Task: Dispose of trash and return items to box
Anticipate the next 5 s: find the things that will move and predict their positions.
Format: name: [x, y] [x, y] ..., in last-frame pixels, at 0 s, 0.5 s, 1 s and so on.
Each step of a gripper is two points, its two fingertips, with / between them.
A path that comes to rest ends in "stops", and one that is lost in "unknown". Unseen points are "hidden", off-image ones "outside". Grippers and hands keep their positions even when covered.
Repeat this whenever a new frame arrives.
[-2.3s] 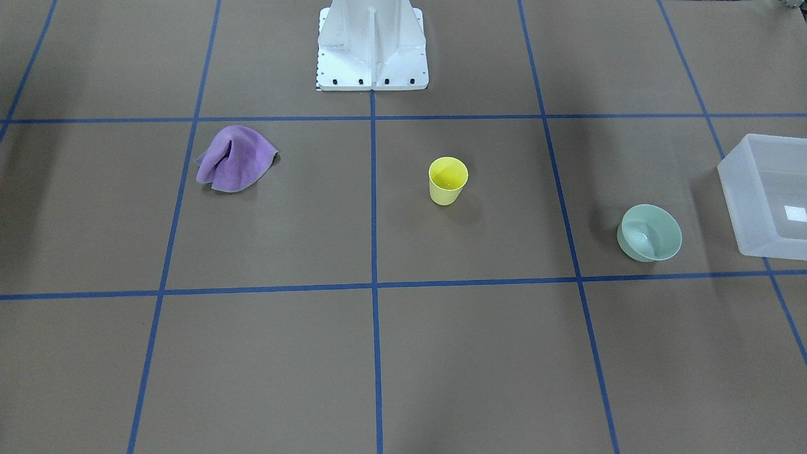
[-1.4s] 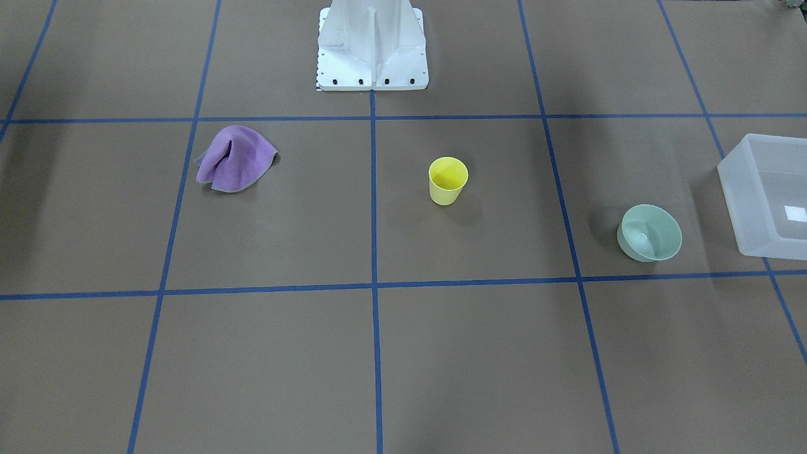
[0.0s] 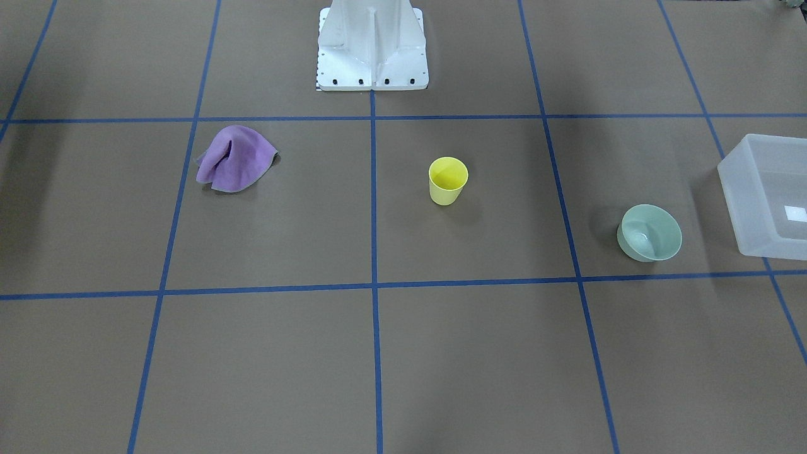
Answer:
pale green bowl: [649, 233] [649, 233] [649, 233] [648, 234] [646, 235] [643, 236] [683, 226] [716, 218] hidden hidden hidden
robot's left gripper: outside [798, 172]/[753, 170] [751, 206]/[709, 209] [701, 230]/[663, 239] [692, 229]/[656, 237] [674, 236]/[661, 239] [669, 223]/[668, 223] [767, 215]/[766, 215] outside outside outside

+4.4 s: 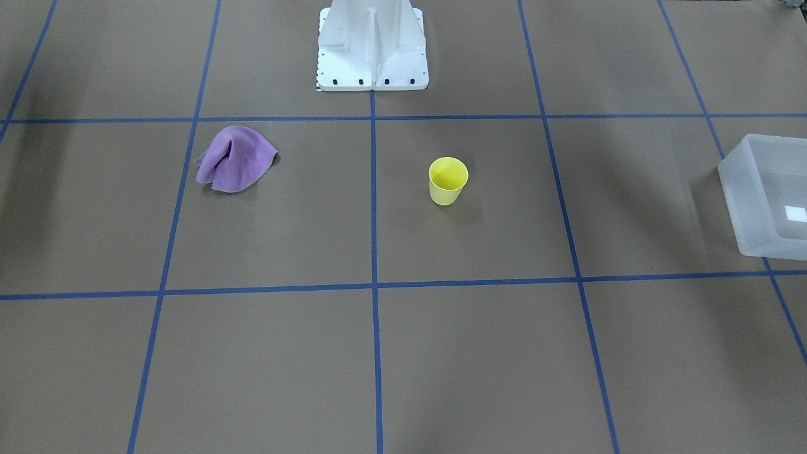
robot's left gripper: outside outside outside outside outside outside [744, 163]/[701, 162] [618, 156]/[576, 157] [524, 145]/[480, 149] [487, 163]/[446, 167] [486, 171]/[449, 175]
robot's right gripper: outside outside outside outside outside outside outside outside [83, 148]/[34, 142] [124, 150]/[76, 145] [128, 150]/[80, 145]

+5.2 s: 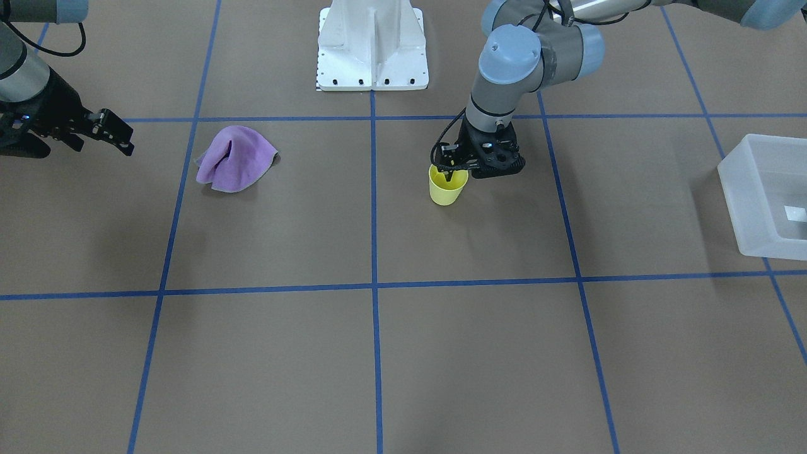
yellow cup: [448, 180] [490, 172] [532, 163] [568, 159] [597, 160] [626, 160] [675, 168] [734, 179] [793, 191] [804, 199] [804, 206]
robot's left gripper: [482, 174]/[449, 178] [462, 176]/[459, 177] [513, 166]/[511, 166] [608, 158]/[607, 158] [636, 159]/[635, 159] [651, 159]/[650, 159] [689, 160]/[687, 160] outside/[806, 166] outside outside outside
robot's right gripper: [130, 149]/[82, 144] [146, 148]/[98, 144] [195, 146]/[148, 143] [241, 137]/[198, 133] [255, 149]/[214, 144] [243, 153]/[227, 151] [191, 141]/[189, 141] [17, 113]/[15, 113] outside outside outside

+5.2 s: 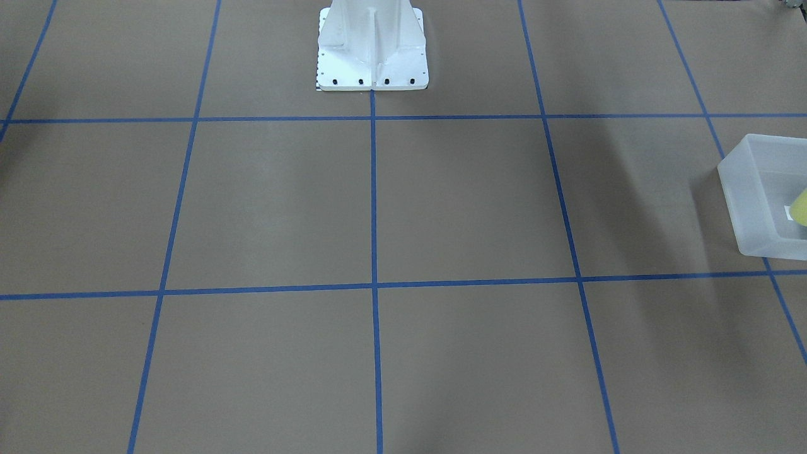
yellow cup: [803, 208] [797, 209] [792, 210] stops
robot's left gripper: outside outside [795, 212]/[793, 212] [799, 217]/[772, 212] outside outside [803, 167]/[755, 163] [802, 162]/[754, 155] outside/[775, 149] outside/[797, 141] outside/[794, 139]

